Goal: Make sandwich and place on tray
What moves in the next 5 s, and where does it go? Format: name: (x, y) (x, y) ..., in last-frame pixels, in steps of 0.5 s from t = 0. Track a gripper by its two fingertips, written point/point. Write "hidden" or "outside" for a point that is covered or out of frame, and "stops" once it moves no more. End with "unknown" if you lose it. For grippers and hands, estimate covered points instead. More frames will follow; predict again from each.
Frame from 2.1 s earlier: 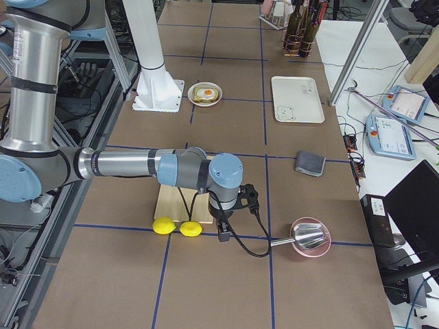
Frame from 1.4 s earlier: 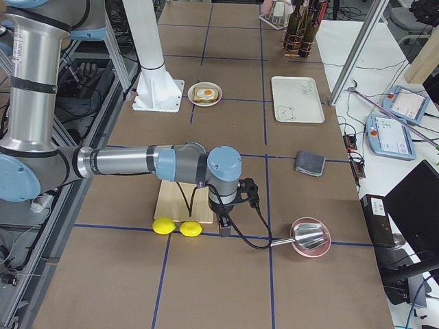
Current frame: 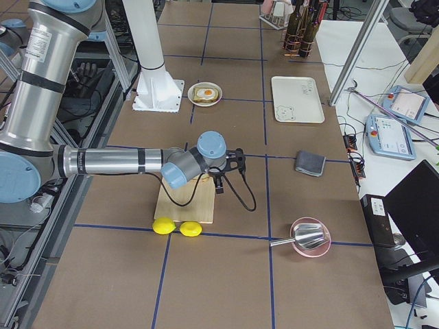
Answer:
plain bread slice: hidden hidden (193, 168) (193, 168) (193, 168) (193, 168) (193, 167) (195, 156) hidden hidden hidden
robot's right gripper: (217, 168)/(220, 189) (204, 167)/(204, 187) (199, 169)/(200, 184) (196, 171)/(197, 182) (195, 173)/(196, 182) (194, 175)/(195, 181) (195, 176)/(195, 177) (196, 164)/(196, 164) (206, 141)/(206, 141) (221, 105)/(221, 106) (212, 88)/(212, 88)

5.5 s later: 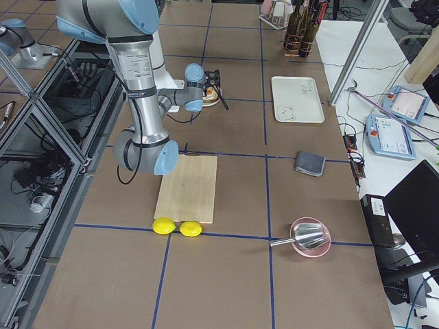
robot's left gripper: outside outside outside outside outside outside outside/(249, 0) (242, 17)/(237, 20) (225, 47)/(223, 50) (215, 71)/(215, 75) (211, 80)/(211, 83)
robot's right gripper: (206, 89)/(206, 89) (206, 91)/(206, 92) (212, 88)/(212, 101) (232, 97)/(232, 112) (245, 123)/(248, 139) (239, 164)/(246, 183) (221, 196)/(227, 218) (212, 205)/(216, 229) stops

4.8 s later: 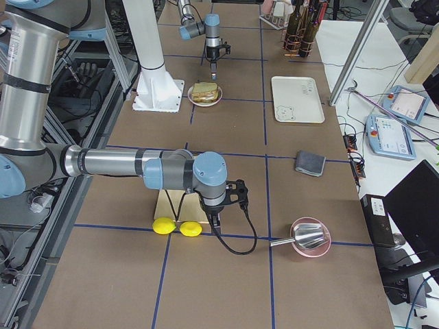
plain bread slice: (205, 88) (205, 88) (205, 89) (207, 89) (215, 85) (240, 76) (261, 80) (283, 86) (296, 90) stops
round white plate: (205, 95) (205, 95) (205, 95) (207, 96) (215, 93) (240, 83) (262, 87) (284, 92) (297, 95) stops
bread slice with fried egg: (205, 95) (205, 95) (205, 95) (207, 95) (216, 92) (240, 83) (262, 87) (284, 92) (297, 96) stops
robot's left gripper: (214, 77)/(214, 81) (209, 83)/(209, 85) (207, 86)/(206, 88) (207, 87)/(207, 87) (215, 83)/(215, 83) (237, 74)/(237, 74) (267, 74)/(267, 74) (285, 82)/(286, 82) (291, 84)/(292, 85) (294, 76)/(297, 81) (282, 59)/(284, 64)

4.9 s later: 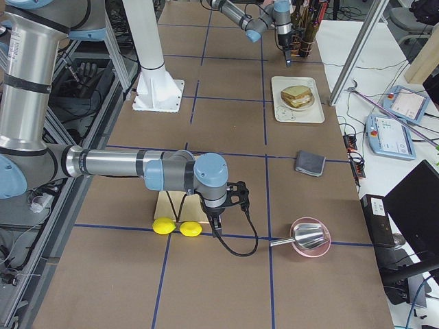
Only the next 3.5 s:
robot's left gripper: (286, 62)/(287, 67) (261, 38)/(259, 43) (248, 6)/(244, 12) outside outside stops

